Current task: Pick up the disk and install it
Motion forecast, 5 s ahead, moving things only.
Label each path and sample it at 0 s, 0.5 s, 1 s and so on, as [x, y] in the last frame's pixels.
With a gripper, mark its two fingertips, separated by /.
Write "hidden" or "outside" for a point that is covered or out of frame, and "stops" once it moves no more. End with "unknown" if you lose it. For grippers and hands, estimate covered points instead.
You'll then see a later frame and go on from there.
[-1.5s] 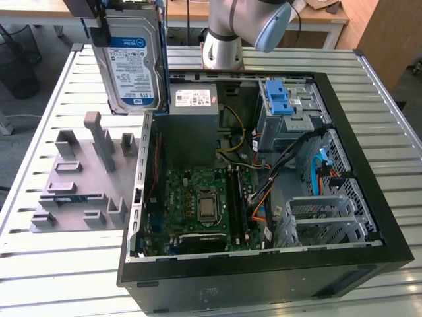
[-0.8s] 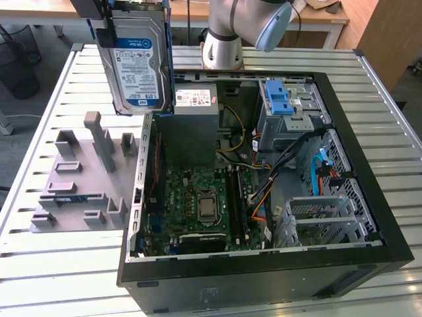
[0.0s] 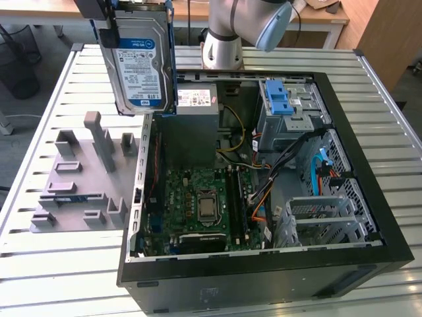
hard disk in blue caddy: [139, 61] [141, 61] [142, 61] [146, 61] [149, 61] [153, 61] [157, 61] [161, 61] [166, 61] [170, 61] [175, 61]
black robot gripper: [111, 48]/[114, 40] [113, 48]/[116, 40] [115, 48]/[118, 40] [119, 48]/[121, 40] [123, 48]/[126, 40] [128, 48]/[130, 40] [132, 48]/[134, 40] [137, 48]/[139, 40] [141, 48]/[143, 40] [146, 48]/[148, 40] [151, 48]/[153, 40]

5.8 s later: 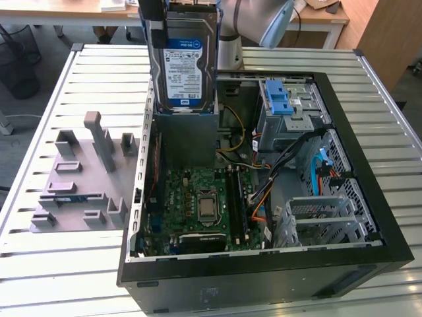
hard disk in blue caddy: [184, 61] [189, 61] [195, 61] [199, 61] [204, 61] [209, 61] [213, 61] [217, 61] [222, 61] [225, 61] [229, 61]
black robot gripper: [160, 48]/[162, 40] [166, 48]/[168, 40] [172, 48]/[173, 40] [177, 48]/[178, 40] [182, 48]/[183, 40] [188, 48]/[188, 40] [192, 48]/[193, 40] [197, 48]/[197, 40] [202, 48]/[202, 40] [206, 48]/[206, 40] [211, 48]/[211, 41]

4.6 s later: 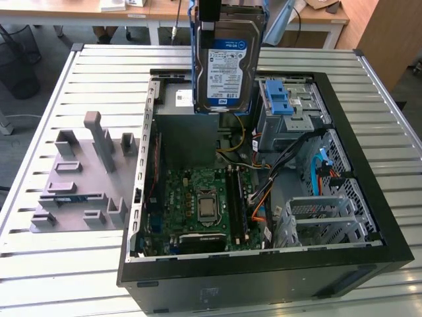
hard disk in blue caddy: [226, 61] [230, 61] [232, 61] [233, 61] [234, 62] [235, 63] [235, 65] [235, 67] [236, 69] [236, 72] [237, 75]
black robot gripper: [207, 48]/[207, 40] [212, 48]/[212, 41] [215, 48]/[215, 41] [216, 48]/[216, 41] [217, 48]/[217, 41] [217, 50]/[217, 43] [217, 52]/[217, 44] [218, 53]/[218, 46] [218, 56]/[218, 49] [218, 59]/[218, 52] [218, 62]/[218, 55]

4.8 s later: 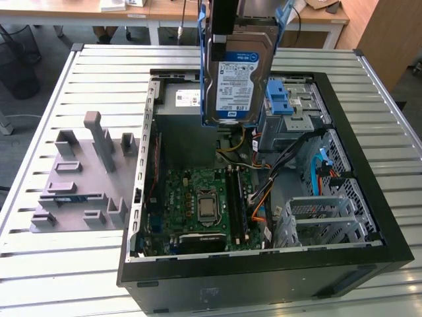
hard disk in blue caddy: [237, 73] [238, 77] [238, 81] [239, 85] [240, 89] [240, 91] [240, 91] [241, 92] [241, 94] [242, 100] [243, 105]
black robot gripper: [218, 61]/[218, 54] [219, 64]/[219, 57] [219, 68]/[219, 60] [220, 72]/[220, 65] [220, 77]/[220, 69] [220, 79]/[220, 71] [221, 80]/[221, 72] [221, 80]/[221, 73] [221, 83]/[221, 75] [222, 89]/[221, 81] [222, 95]/[222, 87]

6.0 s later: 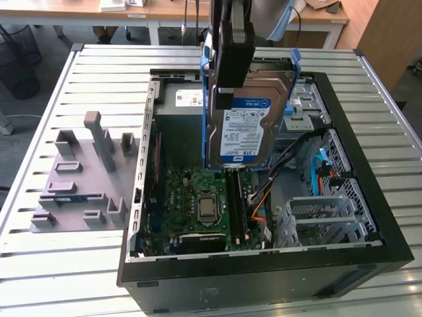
hard disk in blue caddy: [245, 116] [248, 119] [251, 122] [255, 125] [257, 129] [260, 132] [263, 136] [265, 140] [269, 143] [274, 145] [279, 147]
black robot gripper: [224, 108]/[223, 100] [227, 112]/[226, 103] [230, 115]/[229, 106] [233, 119]/[233, 110] [236, 123]/[236, 114] [239, 127]/[238, 118] [242, 132]/[241, 122] [245, 136]/[243, 126] [249, 139]/[247, 129] [254, 141]/[252, 131] [259, 143]/[258, 133]

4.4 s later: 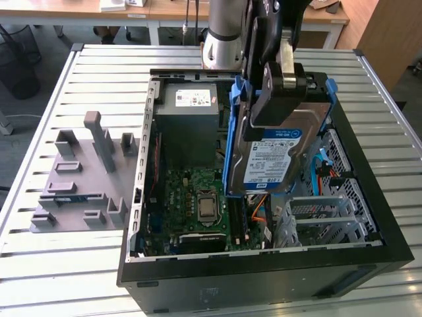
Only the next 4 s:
hard disk in blue caddy: [273, 145] [278, 147] [282, 149] [286, 153] [289, 156] [295, 157] [299, 157] [302, 157] [305, 157]
black robot gripper: [253, 141]/[251, 131] [258, 142]/[257, 132] [264, 145]/[262, 135] [268, 149]/[266, 139] [272, 153]/[270, 143] [279, 155]/[277, 144] [282, 155]/[280, 145] [286, 155]/[284, 145] [289, 155]/[286, 145]

